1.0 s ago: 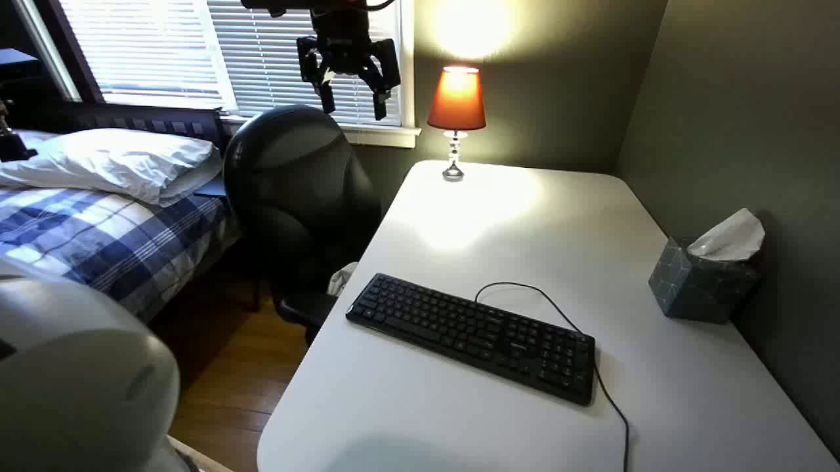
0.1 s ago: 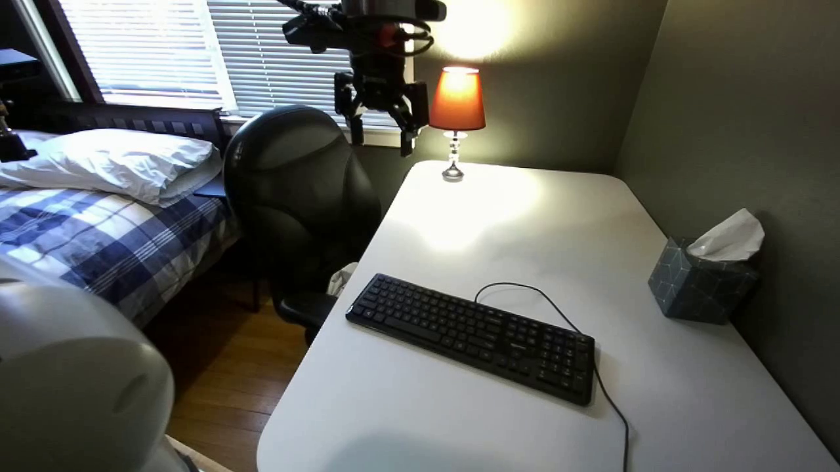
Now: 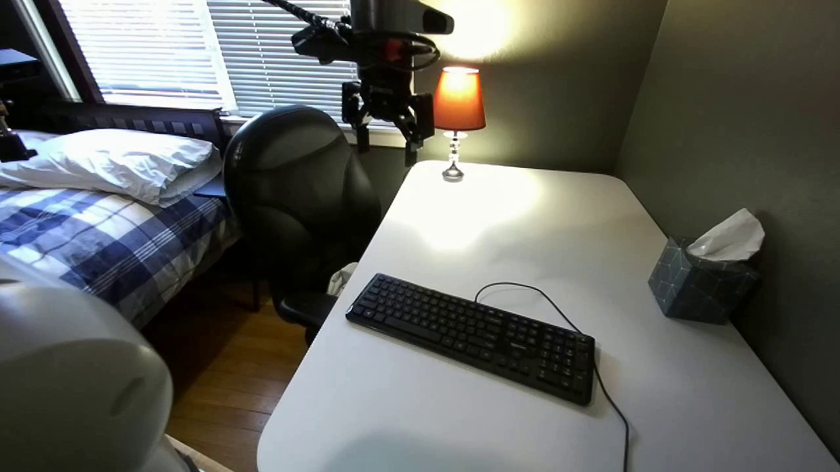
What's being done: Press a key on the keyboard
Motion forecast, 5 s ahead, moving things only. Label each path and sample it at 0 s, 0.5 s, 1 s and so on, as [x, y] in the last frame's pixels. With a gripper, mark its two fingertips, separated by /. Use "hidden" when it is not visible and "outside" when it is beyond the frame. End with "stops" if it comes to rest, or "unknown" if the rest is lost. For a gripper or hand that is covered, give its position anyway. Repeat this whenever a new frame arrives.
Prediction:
gripper: [411, 165]/[367, 153] [417, 222]/[384, 197] [426, 258]/[404, 224] [439, 291]/[426, 253] [440, 302]/[430, 264] [444, 308]/[436, 276] [441, 318]/[439, 309] [447, 323]/[447, 323] [456, 335]/[456, 334] [460, 343]/[460, 342] [464, 345]/[464, 345]

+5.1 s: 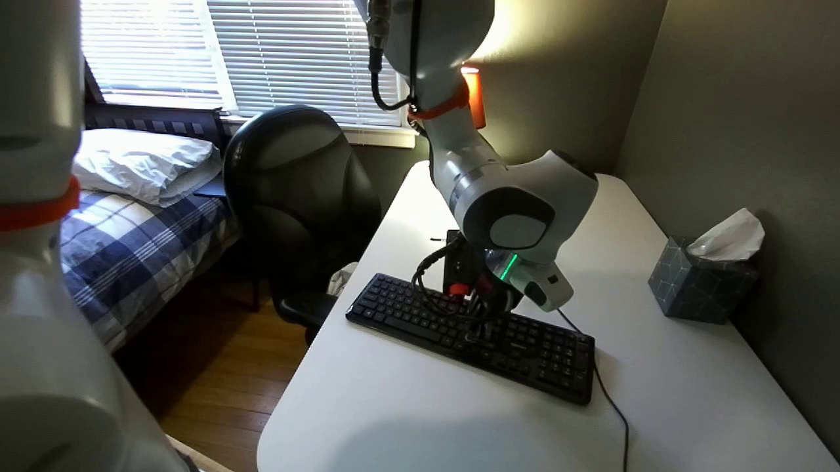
gripper: [464, 345]/[464, 345] [466, 348]/[466, 348] [467, 349]/[467, 349] [468, 349]/[468, 349] [468, 349]/[468, 348] [467, 343]/[467, 343] [464, 332]/[464, 332] [467, 329]/[465, 316] [479, 333]/[469, 299] [484, 330]/[465, 293] [493, 313]/[468, 282]

